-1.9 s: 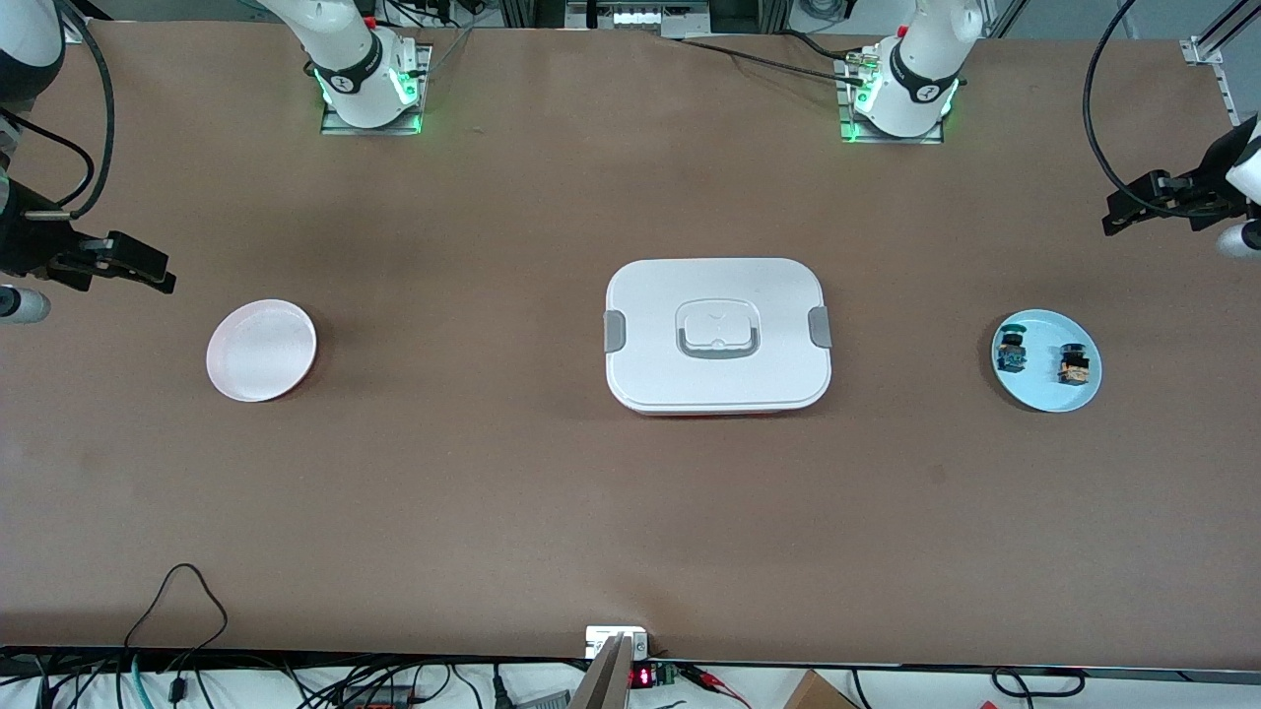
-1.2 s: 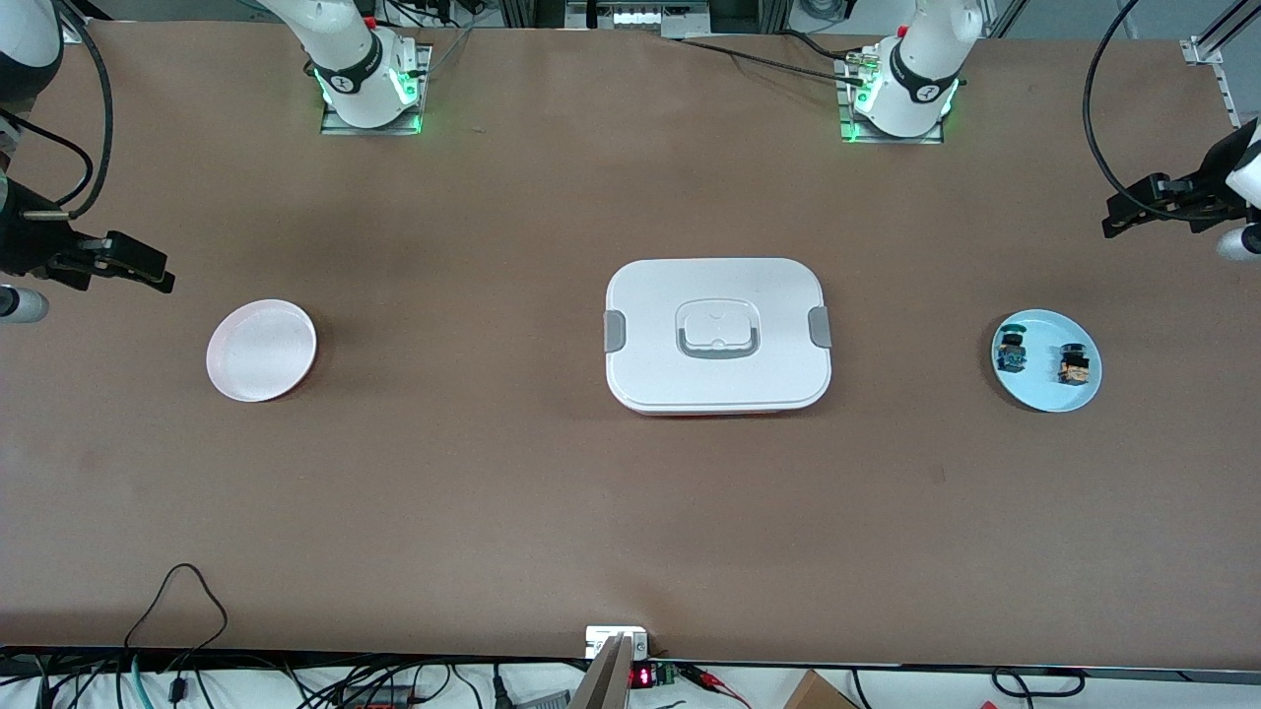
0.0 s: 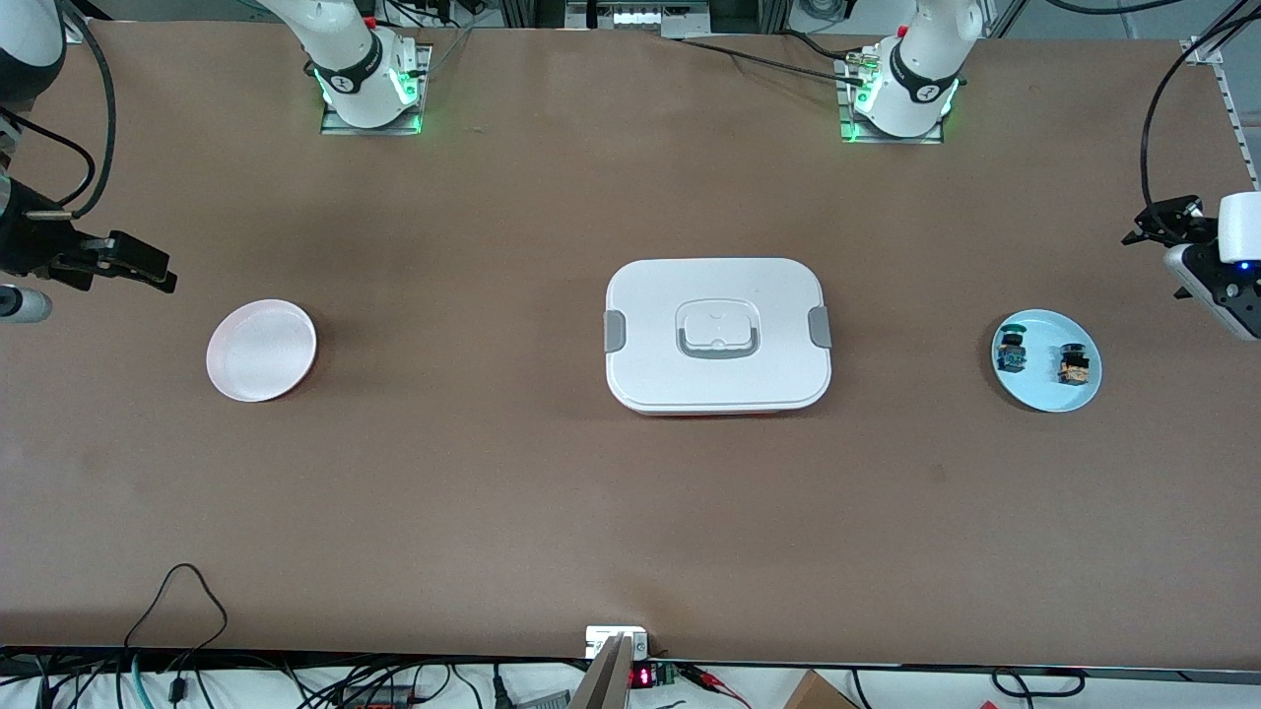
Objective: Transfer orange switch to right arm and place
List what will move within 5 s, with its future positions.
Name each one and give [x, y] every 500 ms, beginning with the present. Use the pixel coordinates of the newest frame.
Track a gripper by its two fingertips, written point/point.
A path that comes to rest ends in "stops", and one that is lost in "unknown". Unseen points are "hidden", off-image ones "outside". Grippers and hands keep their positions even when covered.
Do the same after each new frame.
orange and black switch: [1074, 364] [1074, 364] [1074, 364] [1074, 364] [1074, 364] [1074, 364] [1074, 364] [1075, 364] [1075, 364] [1086, 354] [1025, 338]
robot's left gripper: [1131, 241]/[1178, 291] [1134, 263]/[1152, 321] [1120, 297]/[1120, 352] [1102, 313]/[1097, 365] [1091, 323]/[1086, 373] [1086, 335]/[1081, 384] [1076, 340]/[1073, 389] [1078, 341]/[1075, 389] [1078, 348]/[1077, 384] [1088, 338]/[1087, 377] [1033, 315]/[1026, 359]

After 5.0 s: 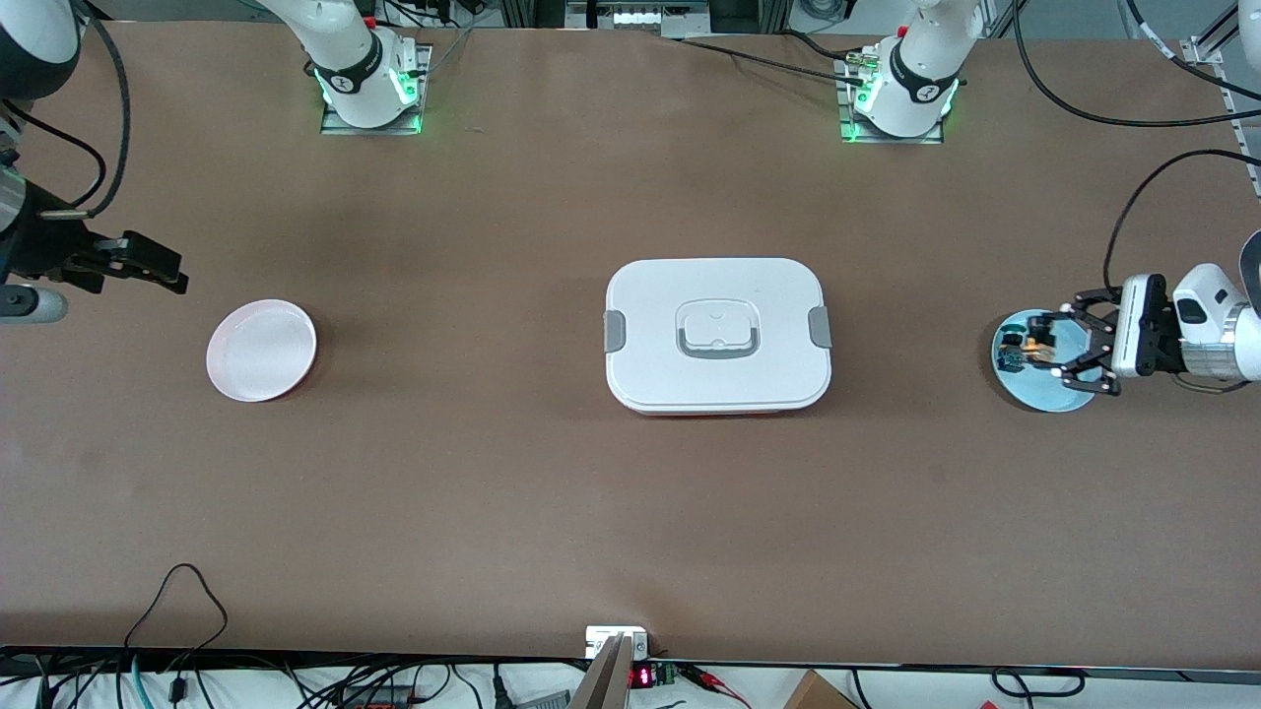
orange and black switch: [1038, 341] [909, 311] [783, 274] [657, 237] [582, 216] stops
robot's left gripper: [1043, 320]/[1037, 364] [920, 289]/[908, 337] [767, 252]/[751, 306] [636, 209]/[632, 270] [582, 191]/[586, 253] stops
robot's right gripper: [104, 286]/[181, 287] [123, 287]/[200, 285] [208, 292]/[260, 283] [391, 265]/[413, 249] [490, 246]/[497, 237] [534, 251]/[537, 253] [564, 250]/[569, 257] [565, 221]/[569, 225] [574, 218]/[572, 224] [588, 224]/[587, 227] [589, 227]/[588, 228]

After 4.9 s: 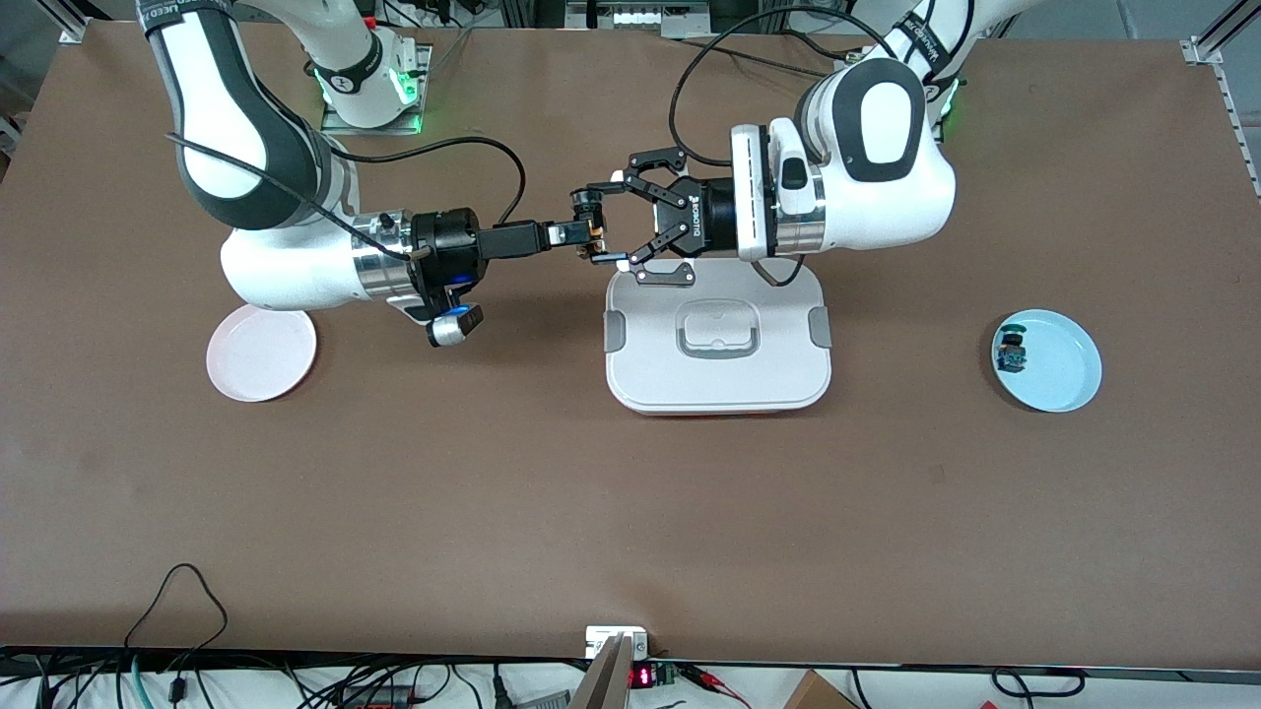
orange and black switch: [587, 221] [587, 221] [587, 221] [586, 220] [581, 221] [547, 232] [465, 252] [396, 263] [334, 275] [298, 291] [263, 308]
robot's left gripper: [586, 195]/[590, 257] [586, 195]/[590, 257] [584, 192]/[589, 255] [585, 192]/[589, 255] [640, 231]/[653, 315] [773, 333]/[792, 410] [944, 403]/[968, 476] [1042, 391]/[1065, 464] [1083, 365]/[1106, 442] [1128, 314]/[1169, 394] [1125, 247]/[1213, 315]
robot's right gripper: [589, 227]/[589, 229] [590, 221]/[590, 221] [593, 213]/[592, 213] [593, 213]/[592, 213] [592, 211]/[591, 210] [555, 232]/[552, 230] [469, 250]/[471, 245] [393, 265]/[405, 261] [311, 272]/[333, 268] [253, 297]/[276, 289] [236, 308]/[259, 297]

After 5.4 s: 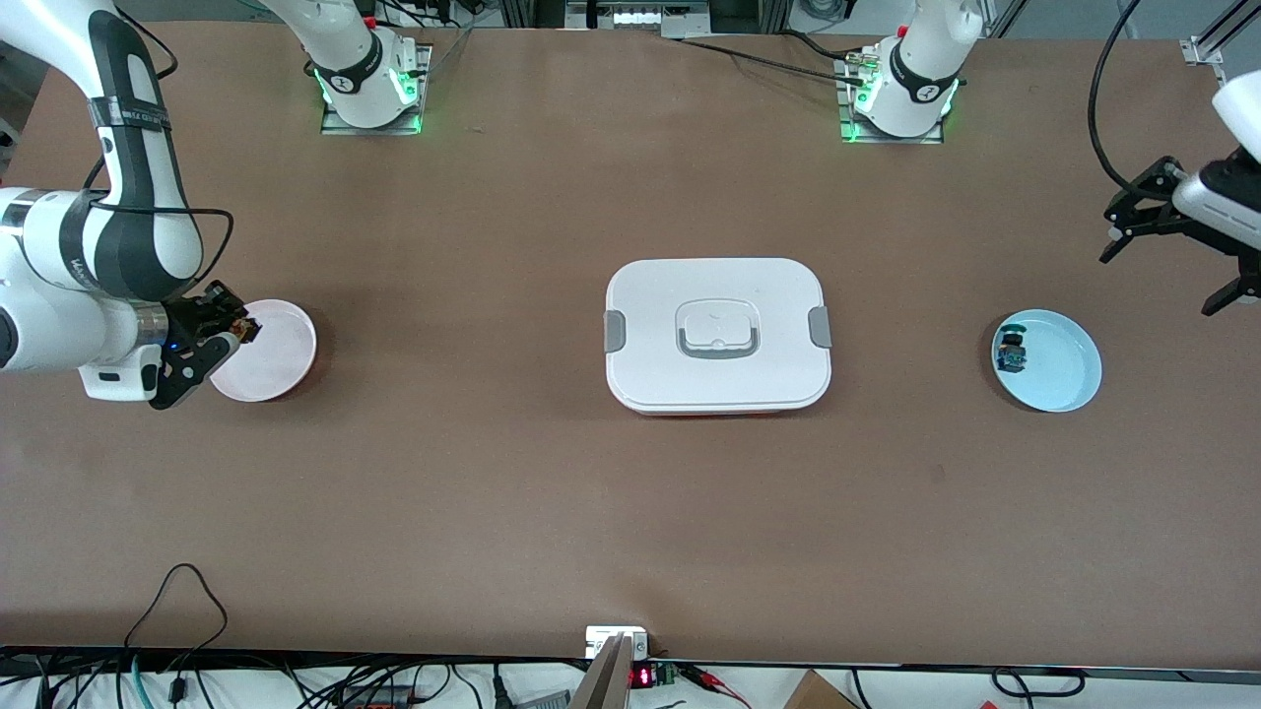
orange and black switch: [234, 321] [225, 341] [225, 349] [238, 348] [247, 344] [254, 344] stops
robot's left gripper: [1108, 259]/[1202, 307] [1105, 266]/[1191, 280] [1068, 269]/[1145, 268] [1084, 274]/[1166, 287] [1083, 275]/[1164, 282] [1117, 277]/[1199, 281] [1125, 279]/[1207, 282] [1117, 286]/[1198, 289] stops
robot's right gripper: [219, 330]/[239, 311] [209, 354]/[221, 330] [213, 364]/[222, 339] [229, 364]/[235, 340] [237, 358]/[243, 335] [247, 358]/[253, 335] [247, 364]/[255, 331] [230, 374]/[244, 325] [201, 385]/[219, 330] [176, 393]/[201, 333] [158, 345]/[205, 294]

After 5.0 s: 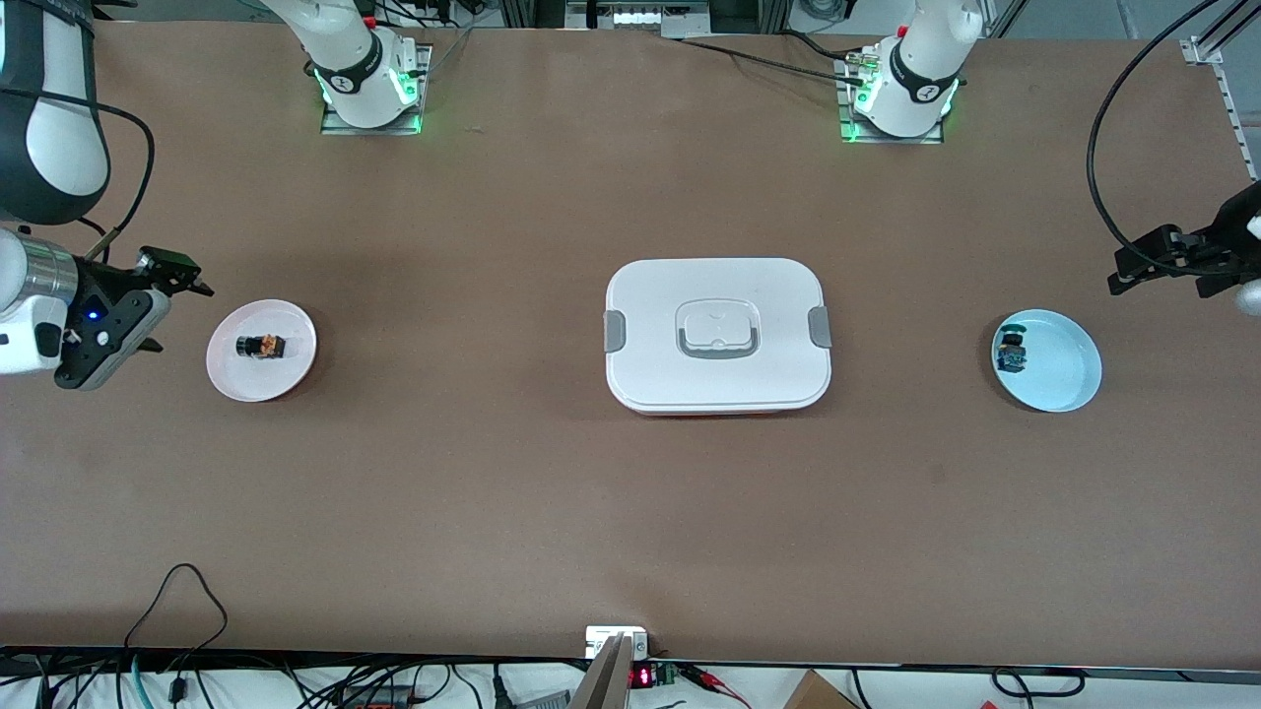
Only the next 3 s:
robot's right gripper: [158, 341]/[206, 292] [166, 273]/[231, 265] [115, 256]/[186, 264] [87, 260]/[161, 266] [74, 252]/[148, 260] [68, 249]/[142, 254] [66, 231]/[141, 237]

